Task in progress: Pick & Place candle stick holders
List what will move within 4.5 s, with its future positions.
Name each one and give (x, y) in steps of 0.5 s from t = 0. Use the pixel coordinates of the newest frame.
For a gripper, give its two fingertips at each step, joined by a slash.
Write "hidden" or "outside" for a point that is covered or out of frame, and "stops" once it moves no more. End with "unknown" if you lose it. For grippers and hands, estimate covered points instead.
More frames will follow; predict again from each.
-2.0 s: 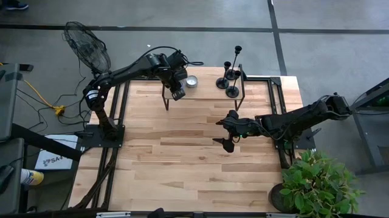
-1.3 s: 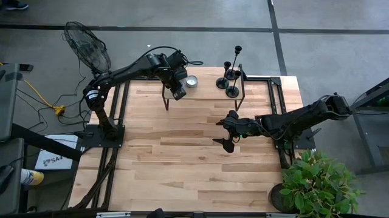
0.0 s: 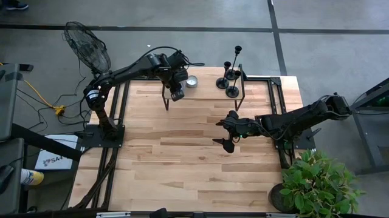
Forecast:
robot's left gripper: (180, 90)/(180, 90) (179, 89)/(180, 90) (178, 85)/(179, 87) (171, 89)/(171, 91) (162, 110)/(163, 113) (159, 118)/(159, 121) stops
robot's right gripper: (212, 140)/(215, 125) (212, 140)/(215, 125) (213, 141)/(216, 126) (221, 130)/(225, 115) (231, 125)/(234, 112) (235, 121)/(237, 109) (236, 123)/(238, 110) (238, 121)/(241, 110) stops

